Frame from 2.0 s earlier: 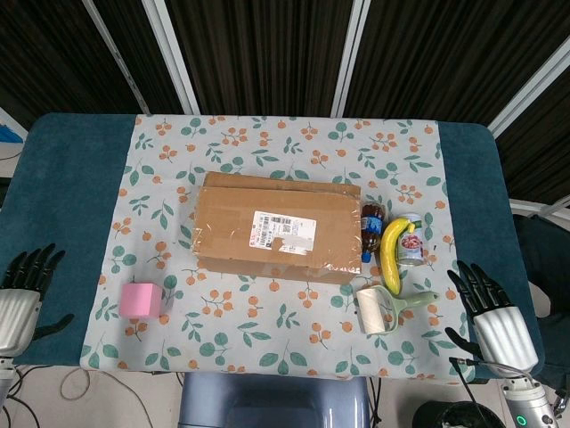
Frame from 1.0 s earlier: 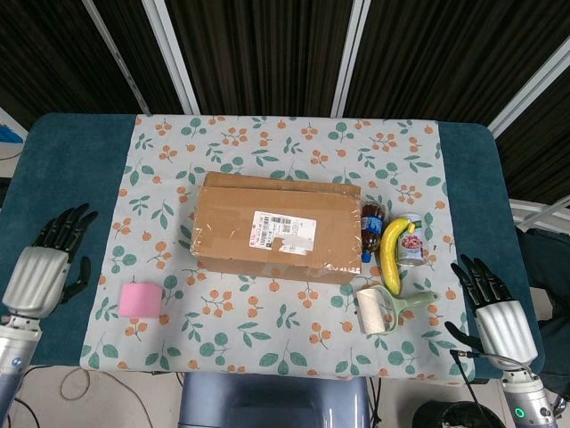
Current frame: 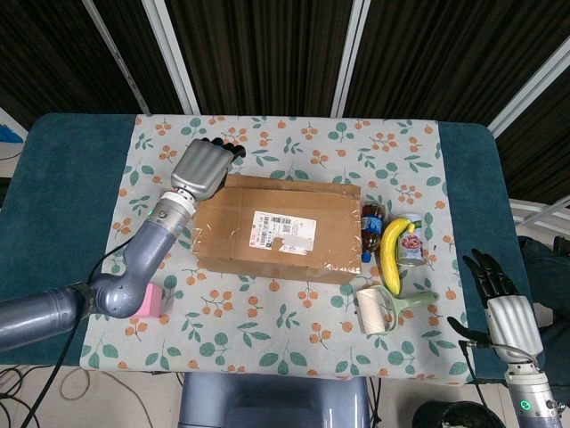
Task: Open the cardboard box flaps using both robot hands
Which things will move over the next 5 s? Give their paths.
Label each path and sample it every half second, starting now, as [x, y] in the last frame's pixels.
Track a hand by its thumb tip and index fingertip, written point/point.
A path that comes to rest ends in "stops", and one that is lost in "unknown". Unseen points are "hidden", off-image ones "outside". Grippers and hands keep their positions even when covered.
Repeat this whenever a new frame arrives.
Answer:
brown cardboard box: [278, 227] [278, 227] [278, 227] [279, 227] [280, 228] [278, 229] [275, 250] [277, 237] stops
left robot hand: [224, 181]/[244, 154] [242, 200]/[259, 179] [244, 205]/[259, 185] [243, 217]/[265, 192] [252, 225]/[275, 207] [265, 253]/[290, 241] [259, 283]/[289, 267] [250, 247]/[272, 177] [253, 244]/[280, 186] [260, 252]/[286, 194] [258, 247]/[286, 190]

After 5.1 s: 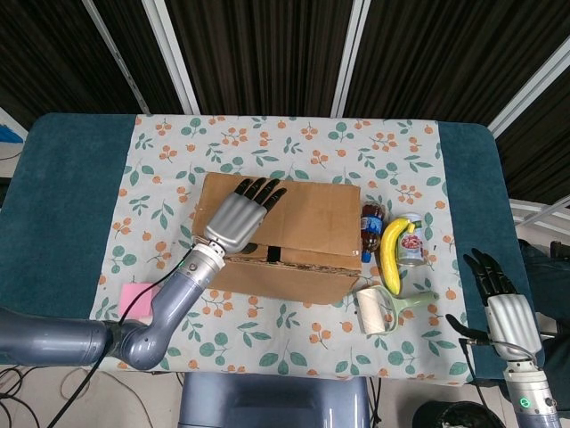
brown cardboard box: [277, 237] [276, 230] [276, 225] [283, 201] [276, 226] stops
left robot hand: [257, 246]/[286, 190] [257, 216]/[284, 162] [264, 172]/[292, 120] [271, 136]/[295, 78] [284, 147]/[311, 92] [254, 173]/[283, 121] [125, 213]/[121, 145] [70, 254]/[45, 188] [69, 258]/[44, 194] [68, 256]/[40, 192] [66, 255]/[37, 191]
right robot hand: [446, 315]/[464, 255] [447, 314]/[465, 254] [448, 315]/[467, 254] [449, 314]/[469, 253] [451, 314]/[471, 253] [453, 311]/[474, 251] [457, 298]/[477, 237] [423, 260]/[422, 199] [339, 226]/[320, 193] [284, 225]/[265, 208] [275, 229]/[256, 215]

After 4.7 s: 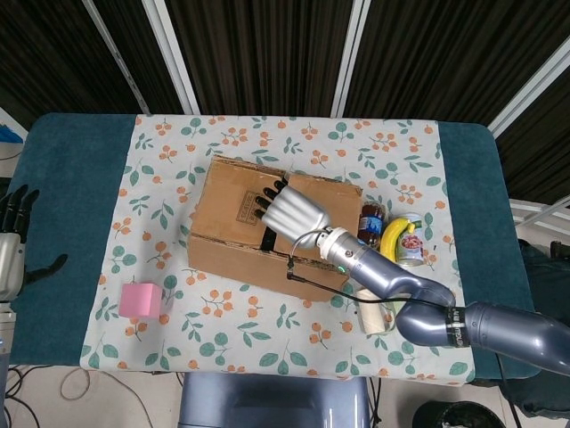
brown cardboard box: [275, 228] [275, 228] [276, 228] [276, 228] [276, 227] [276, 227] [276, 227] [276, 227] [275, 227] [278, 227] [287, 227]
right robot hand: [275, 226]/[256, 212] [275, 231]/[256, 218] [278, 235]/[261, 220] [285, 235]/[272, 215] [295, 231]/[281, 207] [307, 225]/[293, 202] [320, 226]/[307, 205] [335, 233]/[322, 213] [346, 234]/[333, 215] [361, 231]/[346, 209] [388, 230]/[371, 208]

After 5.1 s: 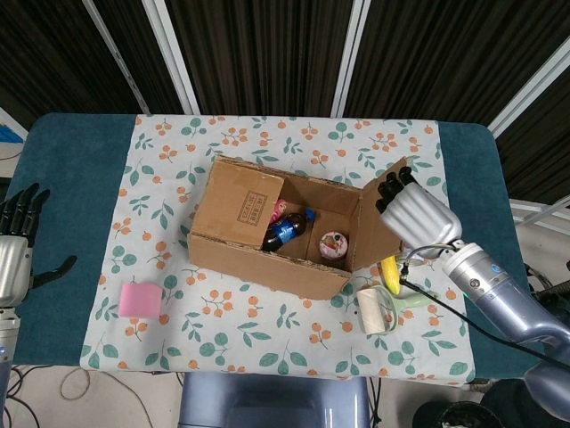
left robot hand: [76, 257]/[49, 190] [77, 258]/[53, 192] [88, 253]/[69, 186] [144, 239]/[149, 183] [234, 222]/[255, 197] [286, 228]/[310, 220] [290, 237]/[309, 233] [281, 239]/[296, 235] [280, 244]/[295, 239] [276, 240]/[291, 235] [268, 228]/[282, 225]
right robot hand: [395, 229]/[378, 207] [439, 232]/[418, 199] [457, 241]/[447, 177] [478, 277]/[497, 217] [482, 282]/[508, 225] [484, 284]/[512, 228] [483, 284]/[511, 228] [482, 285]/[510, 228] [481, 285]/[510, 229] [479, 286]/[507, 230] [476, 287]/[504, 230]

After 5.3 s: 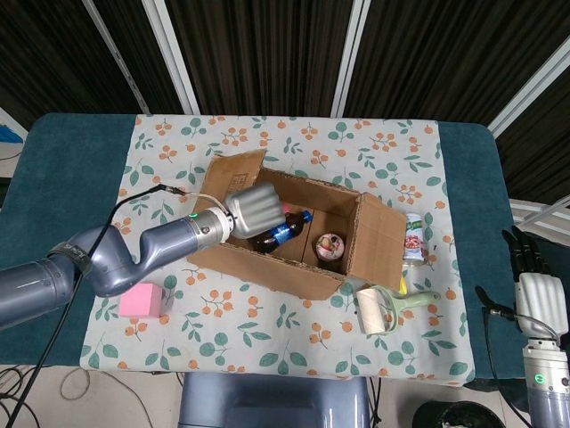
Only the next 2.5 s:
left robot hand: [263, 223]/[277, 219] [222, 210]/[238, 205] [172, 213]/[192, 198] [123, 225]/[146, 194] [96, 261]/[104, 195] [64, 295]/[59, 232]
right robot hand: [476, 287]/[502, 231] [473, 288]/[499, 232] [472, 289]/[498, 233] [472, 290]/[497, 234] [468, 298]/[485, 238] [468, 309]/[473, 248]

